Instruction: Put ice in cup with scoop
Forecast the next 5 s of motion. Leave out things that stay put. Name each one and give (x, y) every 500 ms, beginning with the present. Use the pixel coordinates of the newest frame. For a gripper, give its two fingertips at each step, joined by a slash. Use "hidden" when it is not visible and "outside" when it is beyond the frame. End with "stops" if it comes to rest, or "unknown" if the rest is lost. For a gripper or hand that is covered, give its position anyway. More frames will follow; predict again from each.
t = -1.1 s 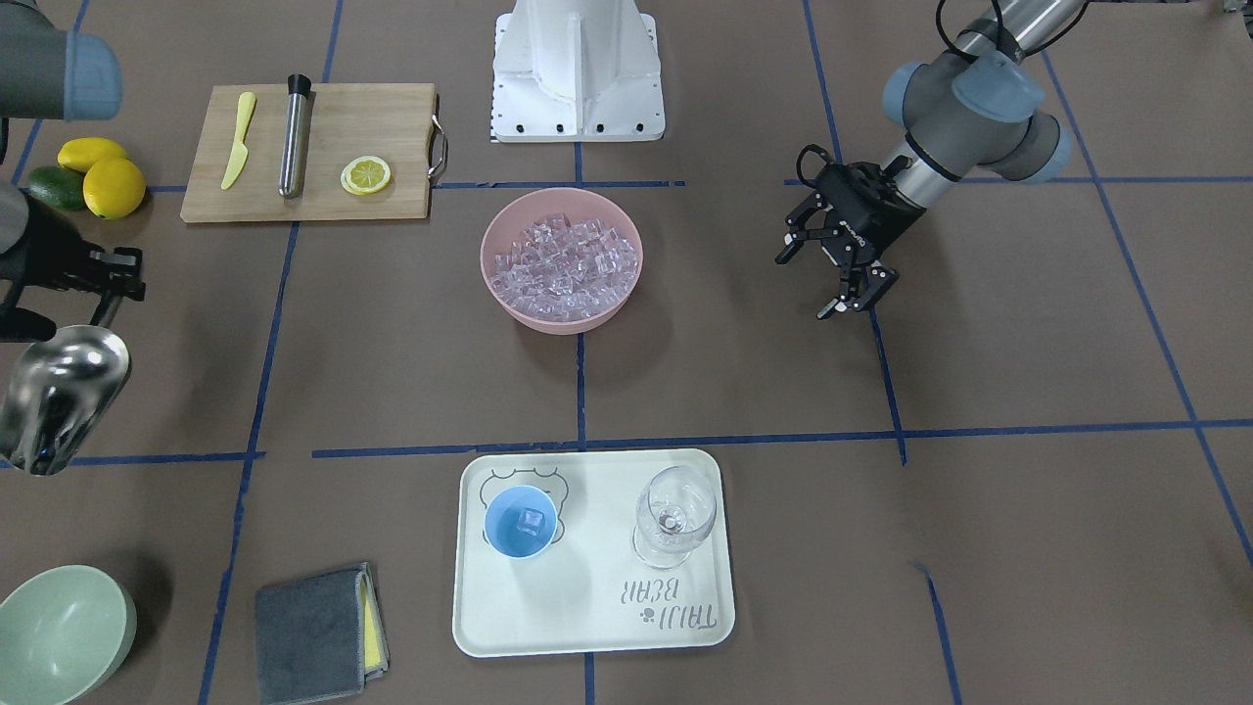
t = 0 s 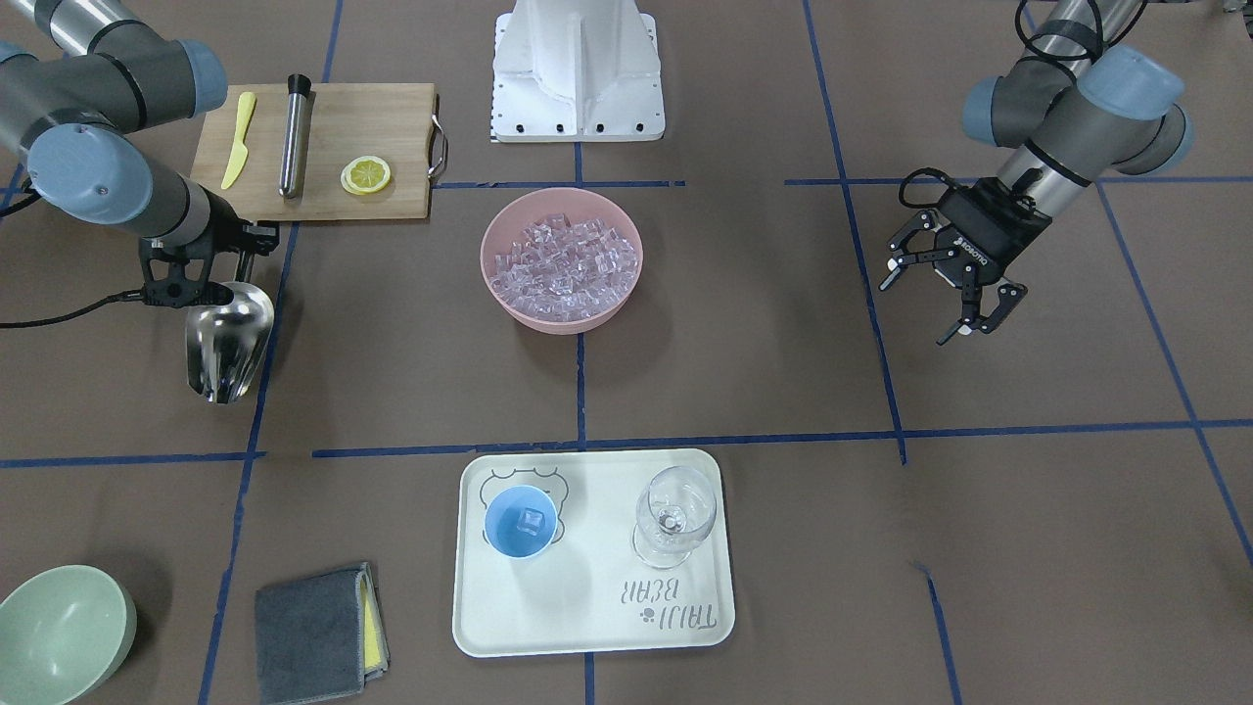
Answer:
robot's left gripper: (938, 341)/(884, 292) (948, 342)/(893, 294) (968, 347)/(909, 300) (1093, 361)/(1017, 321) outside/(1193, 301) outside outside outside outside stops
robot's right gripper: (265, 249)/(249, 249) (276, 250)/(247, 249) (287, 248)/(222, 248) (212, 275)/(139, 270) (96, 291)/(17, 285) (2, 289)/outside outside outside outside stops

